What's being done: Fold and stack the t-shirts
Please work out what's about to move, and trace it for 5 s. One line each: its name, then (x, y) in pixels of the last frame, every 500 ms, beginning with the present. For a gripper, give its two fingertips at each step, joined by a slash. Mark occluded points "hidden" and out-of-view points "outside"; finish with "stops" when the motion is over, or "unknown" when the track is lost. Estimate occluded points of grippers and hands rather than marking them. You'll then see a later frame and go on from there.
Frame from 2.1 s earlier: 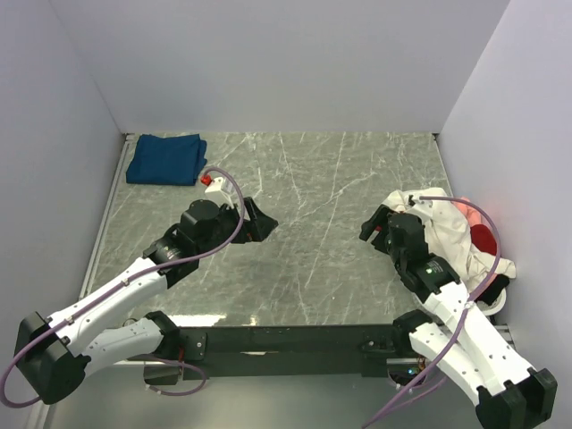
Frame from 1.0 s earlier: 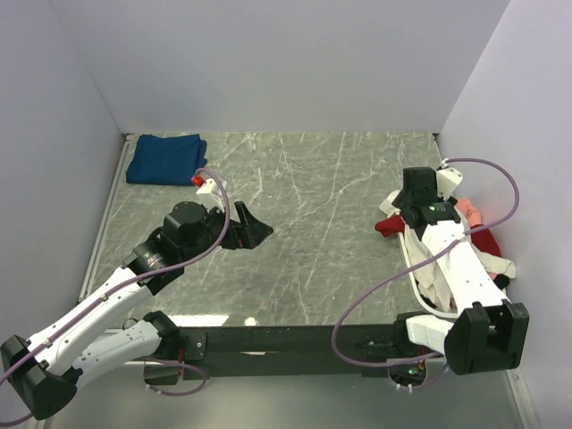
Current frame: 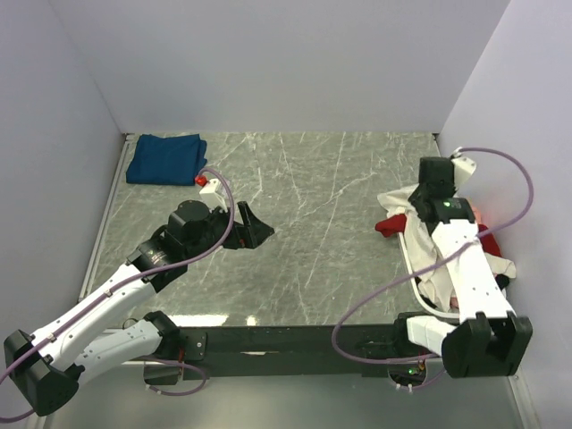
white t-shirt: (443, 241) (404, 207) (372, 197) (356, 217) (352, 222) (352, 222) (352, 222) (360, 213) (364, 208) (345, 194) (297, 147)
robot's left gripper: (248, 228)/(273, 230) (244, 223)/(269, 222) (235, 217)/(261, 213) (241, 228)/(266, 223) (244, 231)/(269, 226) (241, 230)/(266, 224) (264, 244)/(286, 241) (299, 246)/(320, 246) (321, 243)/(337, 243) (294, 216)/(294, 216) (232, 95)/(232, 95)
robot's right gripper: (424, 198)/(424, 198) (398, 139)/(398, 139) (338, 134)/(338, 134) (368, 195)/(379, 200) (319, 226)/(332, 227) (317, 230)/(332, 230) (338, 209)/(338, 209) (403, 164)/(403, 164) (416, 149)/(416, 149) (410, 136)/(410, 136) (392, 74)/(392, 74)

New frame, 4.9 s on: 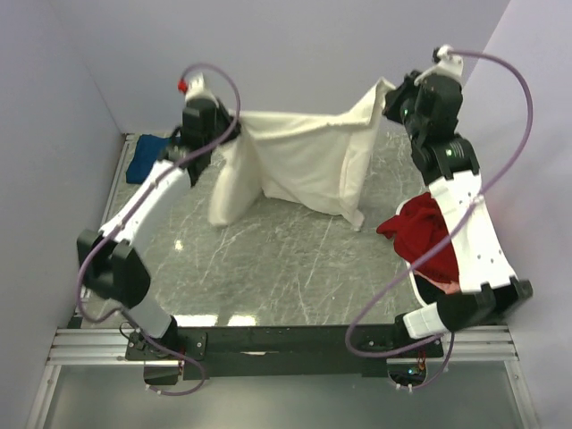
white t-shirt: (297, 159) (299, 112) (287, 176) (282, 203) (282, 203) (283, 202) (283, 201) (278, 203) (274, 206) (274, 203) (272, 189)
robot's left gripper: (238, 123)/(238, 123) (205, 94)/(205, 94) (190, 229)/(208, 215) (188, 264)/(197, 248) (187, 285)/(195, 270) (196, 280)/(202, 271) (195, 267)/(195, 267) (162, 246)/(162, 246) (152, 243)/(152, 243) (155, 234)/(155, 234) (132, 184)/(132, 184)
robot's right gripper: (390, 93)/(390, 93) (396, 66)/(396, 66) (353, 232)/(364, 236) (352, 234)/(363, 239) (351, 235)/(361, 240) (351, 233)/(362, 238) (352, 228)/(363, 234) (352, 231)/(363, 237) (355, 232)/(366, 238) (357, 234)/(358, 234) (380, 169)/(380, 169)

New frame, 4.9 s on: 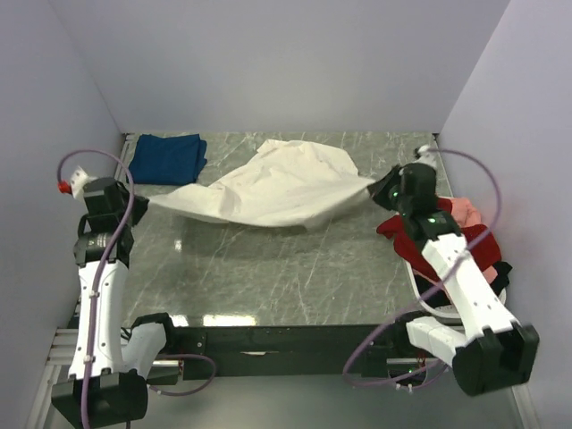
white t-shirt: (271, 187) (280, 196) (269, 198) (260, 137) (266, 141) (270, 184) (271, 189) stops
robot's left gripper: (141, 198)/(141, 198) (85, 141)/(85, 141) (101, 102)/(101, 102) (106, 33)/(106, 33) (132, 143)/(132, 143) (158, 227)/(158, 227) (154, 226)/(154, 226) (155, 227)/(155, 227) (155, 225)/(155, 225) stops
robot's right gripper: (370, 187)/(370, 187) (435, 137)/(435, 137) (409, 103)/(409, 103) (383, 49)/(383, 49) (375, 148)/(375, 148) (356, 214)/(368, 221) (334, 249)/(347, 253) (315, 249)/(328, 250) (315, 264)/(315, 264) (299, 265)/(308, 264) (310, 265)/(322, 262)

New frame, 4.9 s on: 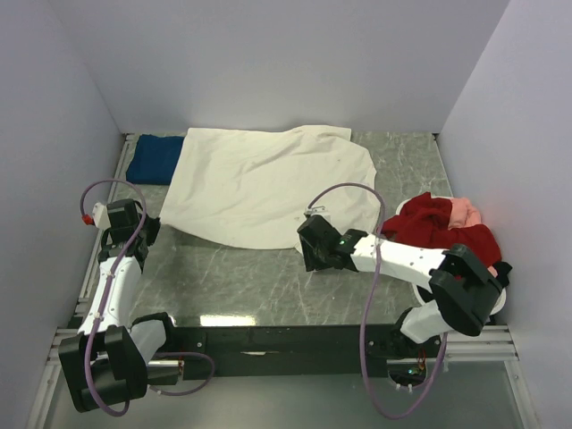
white t-shirt: (271, 189) (271, 189) (272, 197) (272, 201) (273, 202) (273, 202) (273, 202) (271, 205) (270, 209) (268, 213) (268, 206)
robot's left gripper: (156, 222)/(156, 222) (158, 223)/(158, 223) (159, 223)/(159, 223) (159, 225)/(159, 225) (159, 226)/(159, 226) (159, 226)/(159, 226) (159, 226)/(159, 226) (154, 229)/(154, 229) (140, 244)/(140, 244) (159, 232)/(159, 232) (174, 215)/(174, 215)
robot's right gripper: (308, 264)/(320, 261) (316, 266)/(316, 266) (289, 277)/(289, 277) (274, 269)/(285, 269) (324, 291)/(336, 294) (328, 291)/(339, 296) (328, 290)/(330, 292) (337, 281)/(337, 281) (358, 287)/(358, 287) (337, 256)/(337, 256) (341, 217)/(341, 217)

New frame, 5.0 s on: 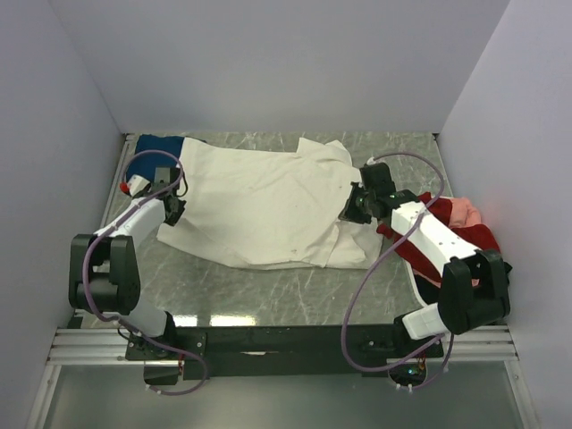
robot's left gripper: (174, 215)/(174, 215) (165, 206)/(165, 206) (163, 199)/(163, 199) (166, 196)/(166, 196) (161, 200)/(167, 188) (168, 209)/(175, 194) (175, 217)/(183, 204) (173, 220)/(181, 207) (171, 218)/(179, 205) (170, 214)/(178, 201) (171, 213)/(178, 200)
robot's right gripper: (341, 217)/(341, 217) (349, 206)/(349, 206) (353, 194)/(353, 194) (354, 189)/(354, 189) (345, 182)/(353, 186) (330, 207)/(341, 212) (323, 214)/(336, 220) (316, 206)/(329, 212) (302, 184)/(313, 191) (326, 203)/(333, 206) (319, 222)/(328, 225)

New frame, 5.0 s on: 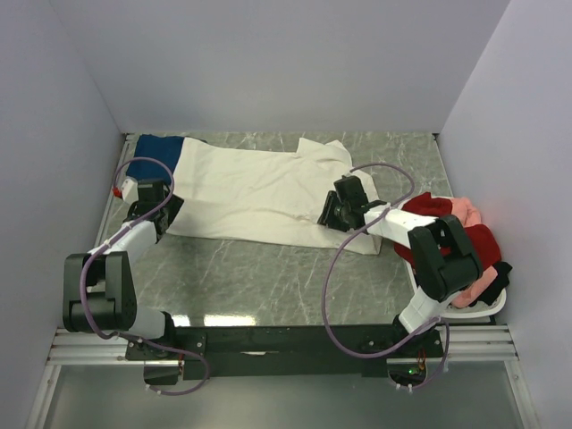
white t-shirt: (269, 196) (269, 196) (269, 196) (269, 196) (269, 196) (269, 196) (268, 196) (265, 200) (264, 213) (262, 230) (262, 235)
robot's left gripper: (171, 213)/(178, 200) (171, 214)/(179, 201) (172, 215)/(179, 202) (171, 224)/(179, 210) (162, 240)/(168, 225) (162, 234)/(166, 223) (161, 231)/(161, 231) (148, 231)/(148, 231) (136, 244)/(136, 244) (126, 258)/(129, 242) (153, 201)/(160, 190)
robot's right gripper: (319, 222)/(328, 225) (320, 223)/(322, 224) (311, 196)/(311, 196) (300, 191)/(314, 194) (322, 207)/(334, 212) (340, 246)/(353, 254) (349, 248)/(363, 258) (355, 250)/(356, 250) (369, 244)/(369, 244) (361, 251)/(376, 263) (325, 185)/(340, 192)

